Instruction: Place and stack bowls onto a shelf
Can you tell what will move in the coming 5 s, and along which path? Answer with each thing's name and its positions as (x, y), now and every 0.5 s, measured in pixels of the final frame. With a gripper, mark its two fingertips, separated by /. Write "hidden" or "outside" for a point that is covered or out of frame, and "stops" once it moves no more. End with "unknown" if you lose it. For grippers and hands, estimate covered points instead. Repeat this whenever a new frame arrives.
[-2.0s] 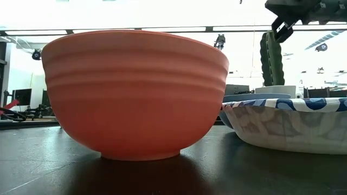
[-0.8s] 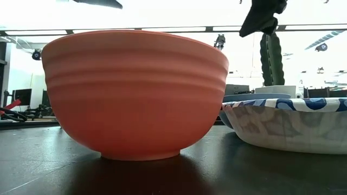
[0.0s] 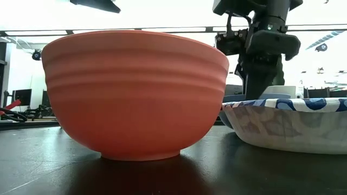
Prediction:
blue plastic bowl: (254, 114) (227, 53) (200, 14) (179, 21) (173, 37) hidden hidden hidden hidden hidden hidden
left gripper: (119, 13)/(120, 10) (120, 11)/(121, 8) (122, 7)/(123, 5) (123, 5)/(124, 2) (123, 6)/(124, 3) (123, 7)/(124, 3) (123, 7)/(124, 3) (123, 7)/(124, 3) (123, 7)/(124, 3) (123, 20)/(122, 10) (124, 32)/(119, 17)
right gripper: (248, 108)/(245, 107) (229, 41)/(225, 40) (201, 2)/(200, 1) (172, 14)/(174, 14) (163, 31)/(165, 33) (162, 32)/(165, 34) (167, 34)/(170, 35) (172, 42)/(174, 43) (176, 50)/(179, 51) (197, 38)/(199, 37) (218, 26)/(219, 23)

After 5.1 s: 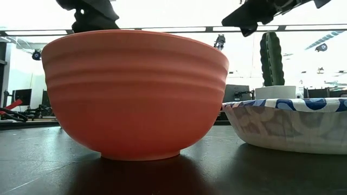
blue-patterned paper bowl: (299, 126) (299, 126) (299, 126) (265, 99) (222, 66) (193, 41) (166, 17) (125, 2) (111, 24) (108, 35) (108, 44)
left gripper: (124, 35)/(119, 18) (132, 40)/(123, 35) (145, 43)/(132, 45) (165, 44)/(156, 47) (187, 44)/(182, 47) (172, 31)/(168, 33) (148, 13)/(145, 15) outside (93, 17)/(90, 18) (94, 23)/(92, 24) (96, 31)/(94, 33)
right gripper: (222, 24)/(223, 21) (244, 72)/(247, 68) (270, 108)/(259, 103) (250, 84)/(242, 81) (218, 45)/(220, 47) outside outside outside (190, 1)/(192, 0) (191, 5)/(193, 2) (193, 10)/(194, 5)

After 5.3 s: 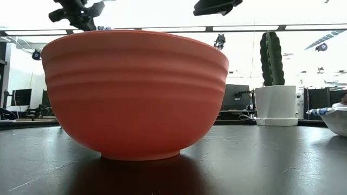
blue-patterned paper bowl: (108, 50) hidden hidden hidden hidden hidden hidden hidden hidden hidden (110, 66)
red plastic bowl: (135, 93) (135, 93) (135, 93) (135, 93) (135, 93) (135, 93) (135, 93) (135, 93) (135, 93) (135, 93) (164, 34)
left gripper: (98, 36)/(95, 37) (101, 37)/(90, 38) (102, 36)/(94, 37) (97, 45)/(92, 46) (98, 56)/(93, 57) (105, 40)/(101, 42) (102, 16)/(99, 16) (102, 5)/(101, 3) (110, 11)/(112, 7) stops
right gripper: (194, 14)/(195, 7) (195, 16)/(196, 10) (196, 19)/(197, 12) (197, 21)/(197, 14) (198, 24)/(198, 18) (203, 34)/(204, 33) (203, 36)/(205, 32) (188, 36)/(190, 25) (163, 46)/(163, 34) (157, 84)/(158, 79) (165, 8)/(167, 5)

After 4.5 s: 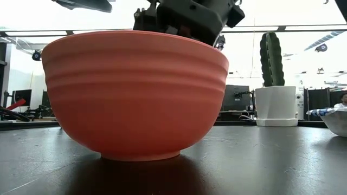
red plastic bowl: (135, 93) (164, 34) (162, 2) (162, 33) (163, 54) stops
left gripper: (111, 12)/(112, 7) (111, 10)/(112, 5) (109, 6)/(111, 3) (109, 6)/(111, 3) (109, 8)/(111, 4) (108, 12)/(110, 8) (108, 22)/(110, 17) (113, 38)/(117, 32) (119, 32)/(123, 25) (124, 25)/(128, 18) (126, 21)/(129, 15)
right gripper: (157, 84)/(158, 79) (165, 8)/(167, 5) (173, 0)/(177, 1) (173, 27)/(176, 29) (170, 41)/(174, 44) (165, 38)/(170, 41) (165, 45)/(169, 47) (162, 40)/(165, 42) (165, 38)/(168, 40) (177, 31)/(179, 31) (221, 5)/(222, 2)

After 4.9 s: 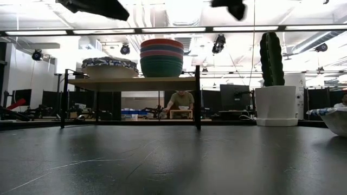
blue-patterned paper bowl: (339, 122) (339, 122) (339, 122) (339, 122) (331, 116) (291, 87) (212, 41) (209, 38) (172, 26) (145, 24) (131, 36)
left gripper: (126, 21)/(129, 15) outside outside outside outside outside outside (165, 11)/(168, 4) outside outside outside
right gripper: (210, 6)/(211, 2) (264, 3)/(266, 0) (322, 68)/(320, 63) (346, 99)/(346, 89) (339, 105)/(338, 101) (296, 55)/(293, 49) (230, 0)/(227, 0) outside outside outside outside

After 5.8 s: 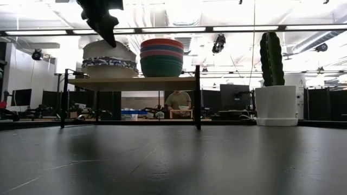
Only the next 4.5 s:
blue-patterned paper bowl: (110, 55) (110, 61) stops
left gripper: (115, 47)/(114, 43) (119, 29)/(122, 22) (114, 12)/(115, 7) (103, 17)/(101, 10) (98, 31)/(97, 26) (93, 40)/(93, 36) (91, 45)/(91, 42) (94, 49)/(94, 45) stops
right gripper: outside outside (239, 33)/(240, 29) (252, 35)/(253, 31) (273, 29)/(274, 25) (277, 37)/(278, 33) (277, 44)/(278, 40) (272, 49)/(273, 45) stops

